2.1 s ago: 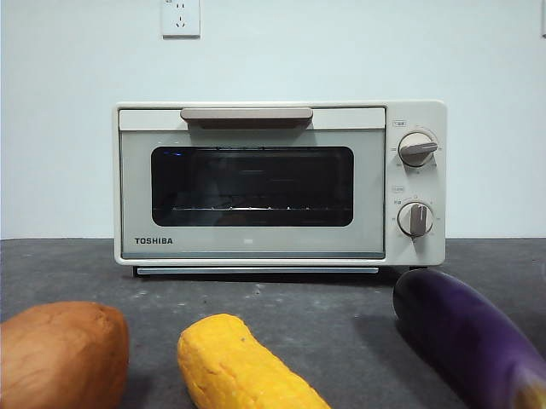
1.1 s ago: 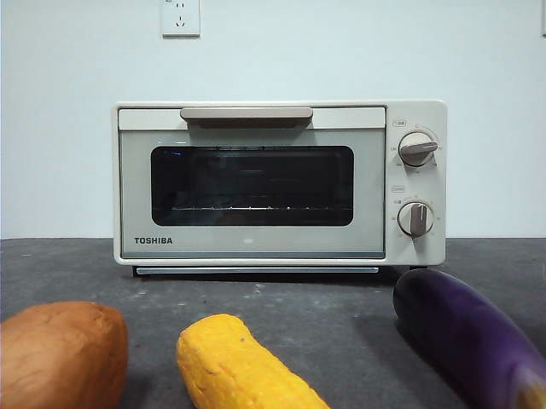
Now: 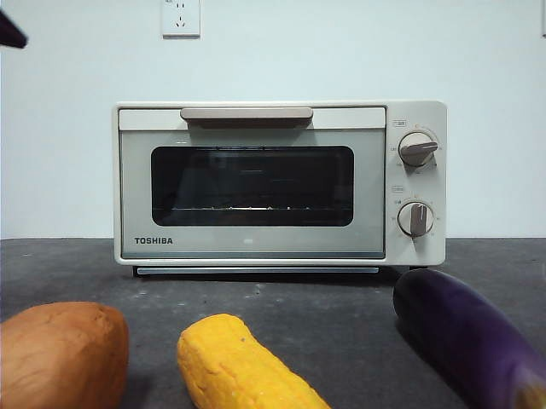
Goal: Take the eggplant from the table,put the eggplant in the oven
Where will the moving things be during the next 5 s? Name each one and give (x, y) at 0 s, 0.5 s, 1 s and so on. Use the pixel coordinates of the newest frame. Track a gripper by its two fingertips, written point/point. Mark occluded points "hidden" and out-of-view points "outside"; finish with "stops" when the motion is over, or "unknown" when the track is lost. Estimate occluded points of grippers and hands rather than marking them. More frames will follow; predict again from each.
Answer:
purple eggplant: (478, 343) (478, 343) (478, 343) (476, 343) (473, 300) (511, 124) (541, 17) hidden (490, 26) (362, 89) (292, 142)
oven door with glass window: (252, 182) (252, 182) (252, 182) (252, 182) (252, 182) (252, 182) (251, 183) (249, 194) (244, 242) (241, 274) (241, 274)
left gripper: (24, 45)/(26, 40) (56, 41)/(60, 35) (76, 44)/(80, 38) (80, 46)/(84, 39) (82, 45)/(85, 38) (163, 68)/(167, 64) (237, 106)/(241, 103) (227, 99)/(233, 95) (148, 50)/(156, 47) outside outside
right gripper: outside outside (477, 206)/(542, 223) (413, 298)/(490, 300) (401, 285)/(473, 277) outside outside outside outside (313, 82)/(360, 73) (253, 148)/(283, 131)

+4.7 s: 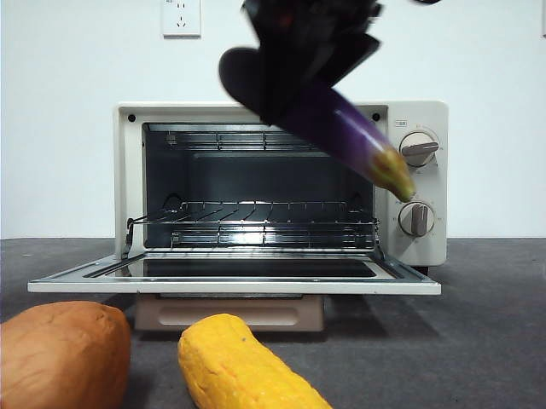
purple eggplant: (311, 116) (280, 159) (262, 189) (264, 195) (261, 195) (258, 195) (259, 188) (264, 176) (263, 184) (262, 189) (262, 189)
oven door with glass window: (241, 274) (241, 274) (241, 274) (241, 274) (241, 274) (241, 274) (247, 251) (257, 199) (256, 183) stops
left gripper: outside outside outside outside outside (38, 304)/(44, 298) (85, 279)/(88, 273) (118, 201)/(120, 196) (130, 143)/(133, 138) (124, 106)/(127, 102) outside
right gripper: (268, 123)/(303, 101) (244, 164)/(270, 151) (228, 192)/(249, 182) (220, 189)/(244, 179) (210, 124)/(229, 116) (211, 29)/(215, 25) outside outside outside outside outside

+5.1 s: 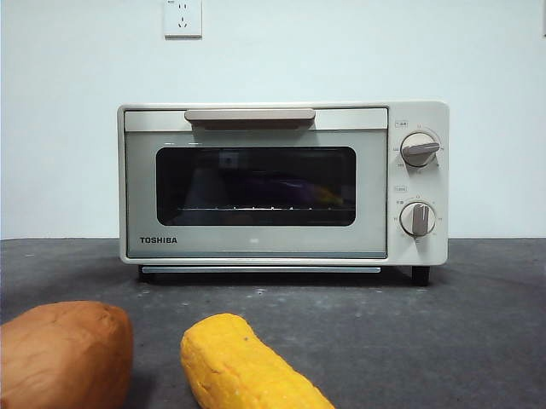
right gripper: outside (450, 34)/(446, 27) (461, 86)/(457, 80) (457, 77)/(453, 69) (457, 75)/(453, 67) (457, 74)/(452, 66) (456, 73)/(452, 66) (456, 73)/(452, 66) (500, 51)/(495, 43) outside outside

